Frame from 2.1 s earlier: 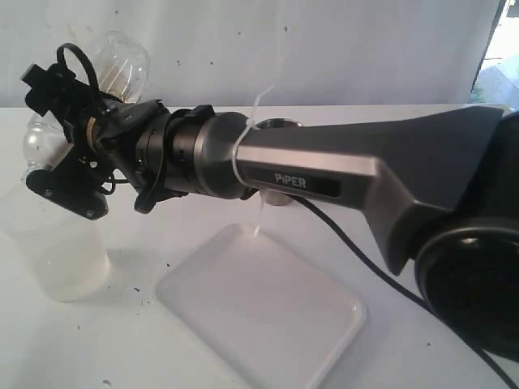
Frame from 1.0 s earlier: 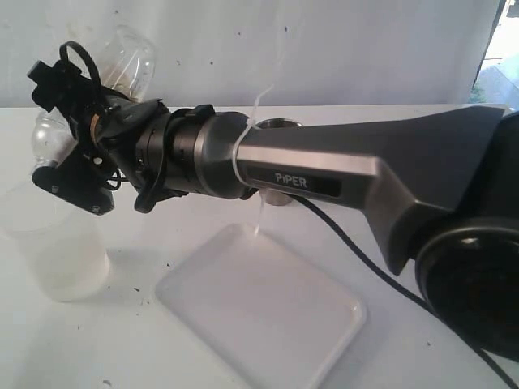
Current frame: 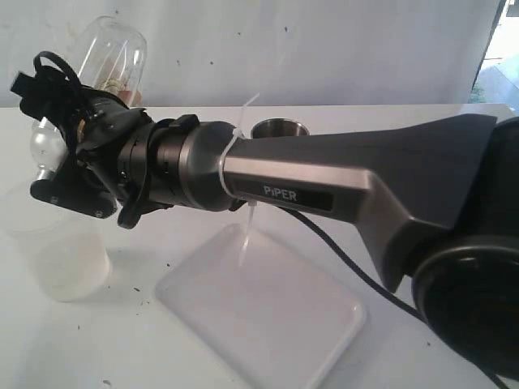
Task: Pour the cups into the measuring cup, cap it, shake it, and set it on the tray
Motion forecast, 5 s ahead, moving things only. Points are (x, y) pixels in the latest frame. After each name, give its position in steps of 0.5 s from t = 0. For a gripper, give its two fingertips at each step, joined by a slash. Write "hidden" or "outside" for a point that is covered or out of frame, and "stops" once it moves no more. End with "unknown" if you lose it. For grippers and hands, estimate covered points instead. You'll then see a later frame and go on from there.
clear plastic shaker with domed lid: (84, 98) (85, 97) (87, 96) (87, 97) (96, 93) (112, 85) (79, 91) (100, 55) (222, 88) (228, 194) (228, 213)
robot's right gripper: (114, 121)/(46, 88) (116, 120)/(48, 87) (118, 118)/(49, 88) (115, 119)/(44, 90) (112, 127)/(63, 71) (142, 107)/(90, 55) (44, 125)/(95, 72) (30, 42)/(111, 13) (174, 95)/(241, 66) (186, 211)/(237, 163) (193, 251)/(235, 197)

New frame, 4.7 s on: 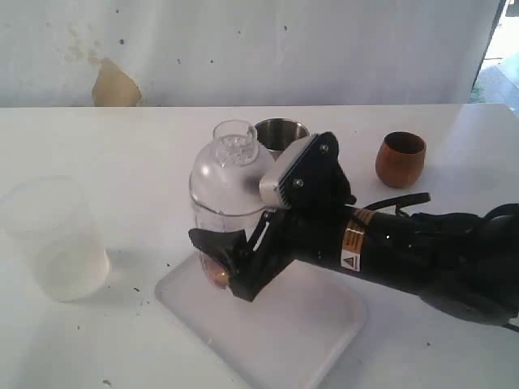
clear plastic shaker with domed lid: (231, 207) (225, 218) (230, 239) stops
robot's right gripper: (193, 232)/(239, 183) (189, 247)/(232, 192) (185, 245)/(237, 183) (214, 112)/(258, 76) outside outside outside outside outside outside outside

